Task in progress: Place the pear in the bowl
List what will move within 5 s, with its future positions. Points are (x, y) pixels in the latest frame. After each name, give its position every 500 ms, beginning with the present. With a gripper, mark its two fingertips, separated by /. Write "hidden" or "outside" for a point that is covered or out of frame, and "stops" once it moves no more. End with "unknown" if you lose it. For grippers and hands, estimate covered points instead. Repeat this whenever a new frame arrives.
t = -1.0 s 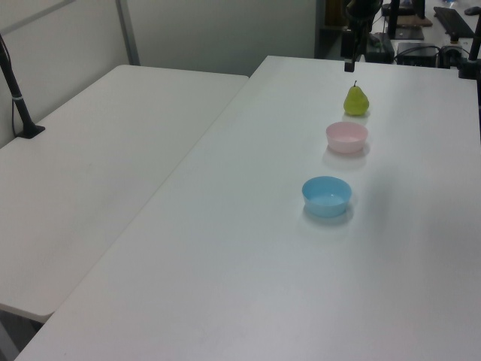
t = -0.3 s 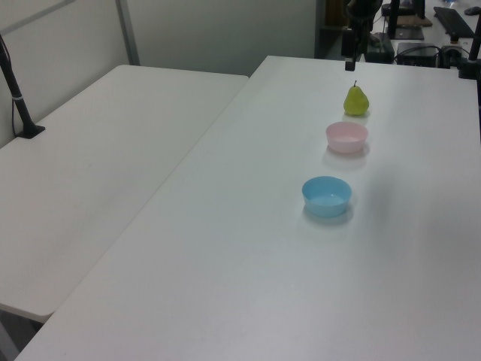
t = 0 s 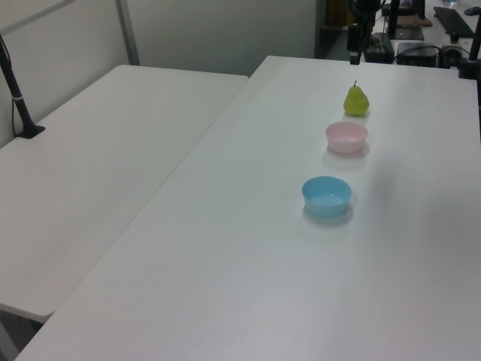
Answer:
green pear: (356, 102) (356, 102) (356, 102) (356, 102) (356, 102) (356, 101) (353, 94) (348, 110) (347, 126) (349, 131) (349, 132)
gripper: (364, 49)/(355, 65) (364, 46)/(358, 61) (364, 63)/(360, 78) (365, 80)/(362, 95) (360, 94)/(357, 108) (358, 99)/(356, 110) (355, 92)/(351, 102) (351, 107)/(345, 118) (351, 124)/(345, 136) (350, 121)/(342, 137) (344, 92)/(334, 107)

